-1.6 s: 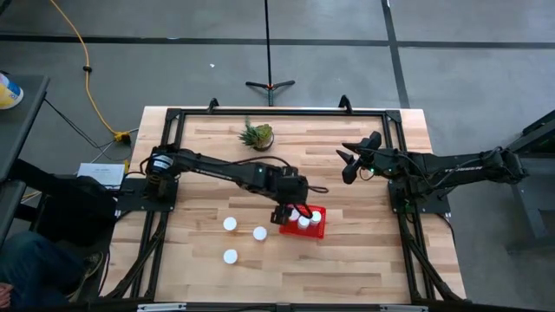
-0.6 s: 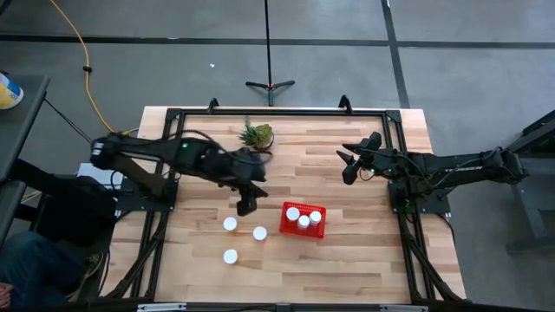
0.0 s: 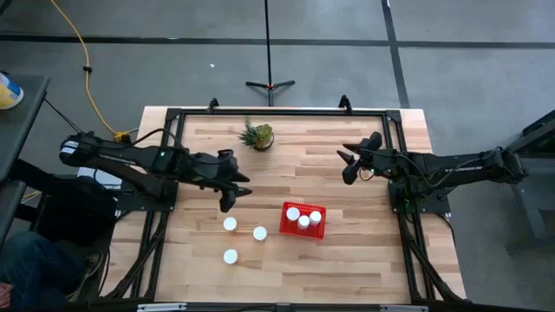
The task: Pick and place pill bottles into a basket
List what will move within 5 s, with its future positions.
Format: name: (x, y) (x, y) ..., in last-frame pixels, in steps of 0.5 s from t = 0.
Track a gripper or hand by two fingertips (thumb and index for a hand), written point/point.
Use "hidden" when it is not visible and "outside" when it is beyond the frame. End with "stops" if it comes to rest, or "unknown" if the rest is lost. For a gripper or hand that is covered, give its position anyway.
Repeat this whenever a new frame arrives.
robot's left gripper: (249, 180)/(252, 192) (255, 161)/(258, 176) (253, 188)/(248, 204) (254, 206)/(250, 219) (253, 207)/(248, 221) (248, 199)/(245, 223) (238, 205)/(237, 223) (233, 216)/(229, 235) (229, 217)/(225, 236) (233, 213)/(229, 235) (233, 213)/(229, 234)
robot's right gripper: (337, 151)/(342, 146) (338, 152)/(343, 146) (339, 155)/(344, 149) (339, 158)/(343, 152) (339, 158)/(343, 152) (338, 160)/(342, 154) (338, 162)/(341, 156) stops

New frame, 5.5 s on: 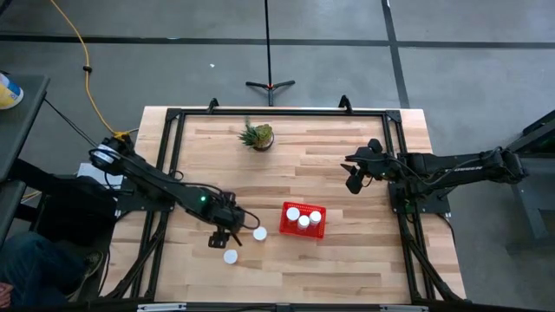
orange pill bottle with white cap: hidden hidden hidden hidden hidden hidden hidden hidden (261, 218) (274, 217) (282, 217)
human hand: (12, 287)/(8, 304) (12, 287)/(8, 304) (11, 287)/(7, 304) (9, 293)/(6, 305) (9, 304)/(5, 309) (9, 302)/(7, 308) (13, 296)/(15, 305) (16, 292)/(21, 302) (17, 293)/(23, 302) stops
robot's left gripper: (234, 216)/(230, 236) (235, 216)/(231, 236) (236, 215)/(232, 235) (236, 215)/(233, 235) (236, 217)/(233, 233) (236, 218)/(233, 233) (240, 219)/(237, 234) (250, 210)/(248, 225) (267, 209)/(265, 225) (280, 207)/(279, 222) (289, 210)/(288, 226)
robot's right gripper: (341, 165)/(345, 158) (341, 166)/(344, 159) (333, 175)/(333, 173) (337, 176)/(337, 175) (337, 176)/(337, 176) (337, 176)/(337, 176) (339, 164)/(339, 164) (339, 165)/(339, 165) (339, 165)/(339, 165) (339, 165)/(339, 165) (341, 161)/(341, 161)

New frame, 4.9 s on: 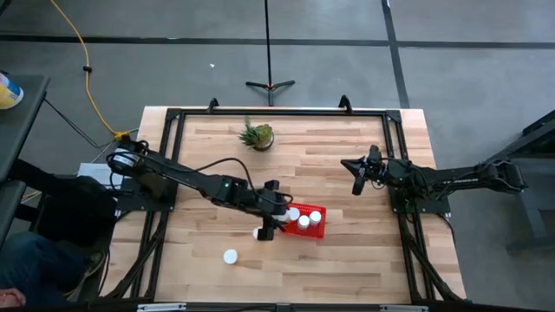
orange pill bottle with white cap: (281, 217) (285, 219) (287, 219) (288, 221) (294, 249) (307, 281) (318, 298) (321, 301) (317, 297) hidden hidden
robot's left gripper: (289, 210)/(288, 225) (294, 212)/(293, 227) (294, 213)/(293, 229) (294, 213)/(293, 229) (294, 217)/(293, 227) (294, 212)/(294, 225) (285, 192)/(287, 205) (274, 183)/(277, 196) (263, 180)/(268, 193) (254, 180)/(259, 192) (244, 180)/(248, 194)
robot's right gripper: (341, 161)/(341, 161) (341, 160)/(342, 159) (341, 160)/(341, 160) (342, 159)/(342, 159) (342, 159)/(342, 159) (343, 155)/(346, 152) (336, 175)/(338, 162) (341, 153)/(349, 142) (334, 171)/(335, 159) (319, 212)/(317, 196) (318, 273)/(310, 257)

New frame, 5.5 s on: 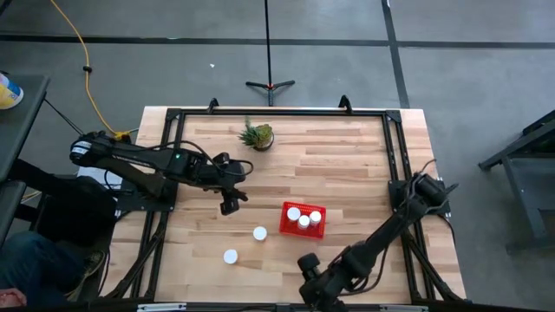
orange pill bottle with white cap: hidden hidden hidden hidden hidden hidden hidden (280, 248) (261, 224) (241, 201) (234, 183)
robot's left gripper: (243, 180)/(246, 194) (243, 180)/(245, 194) (243, 180)/(246, 194) (244, 180)/(246, 194) (244, 181)/(246, 196) (243, 182)/(245, 196) (243, 182)/(245, 197) (243, 182)/(245, 197) (241, 180)/(242, 195) (228, 164)/(230, 179) (212, 147)/(217, 162)
robot's right gripper: (314, 304)/(305, 288) (321, 301)/(313, 286) (319, 302)/(311, 288) (319, 301)/(311, 287) (313, 294)/(309, 283) (304, 285)/(304, 273) (297, 269)/(298, 258) (282, 252)/(284, 241) (258, 246)/(260, 234) (236, 220)/(237, 209) (224, 177)/(225, 165)

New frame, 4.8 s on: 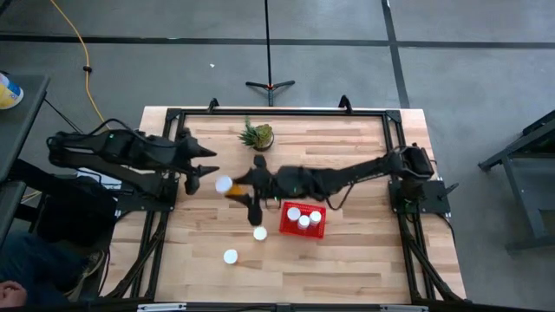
orange pill bottle with white cap: (230, 186) (240, 178) (266, 192) (287, 208) (291, 211) (291, 212) stops
human hand: (19, 285)/(26, 296) (23, 291)/(32, 299) (25, 294)/(35, 301) stops
robot's left gripper: (217, 153)/(220, 168) (209, 142)/(214, 156) (209, 141)/(215, 153) (237, 158)/(241, 173) (272, 187)/(271, 209) (285, 198)/(283, 220) (290, 203)/(288, 224) (295, 204)/(292, 225) (294, 206)/(291, 227) (295, 208)/(292, 226) (295, 211)/(292, 225)
robot's right gripper: (228, 195)/(230, 184) (229, 174)/(229, 164) (261, 204)/(260, 195) (287, 221)/(288, 212) (288, 220)/(289, 211) (289, 221)/(290, 212) (289, 223)/(290, 214) stops

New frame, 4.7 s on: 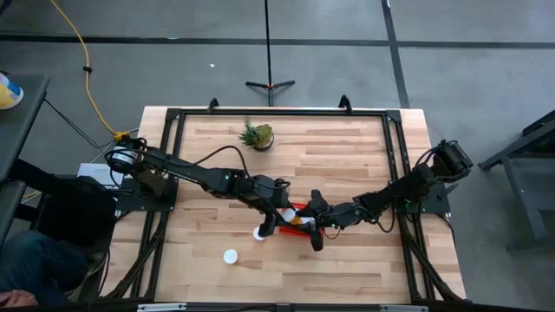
robot's left gripper: (295, 209)/(292, 226) (295, 210)/(292, 225) (299, 207)/(296, 222) (298, 206)/(296, 221) (299, 201)/(296, 217) (300, 198)/(297, 215) (292, 202)/(291, 218) (291, 215)/(289, 230) stops
robot's right gripper: (290, 227)/(290, 217) (290, 227)/(290, 218) (290, 229)/(290, 217) (294, 234)/(294, 222) (295, 232)/(295, 221) (307, 209)/(310, 197) (314, 187)/(320, 176) (318, 181)/(326, 170) stops

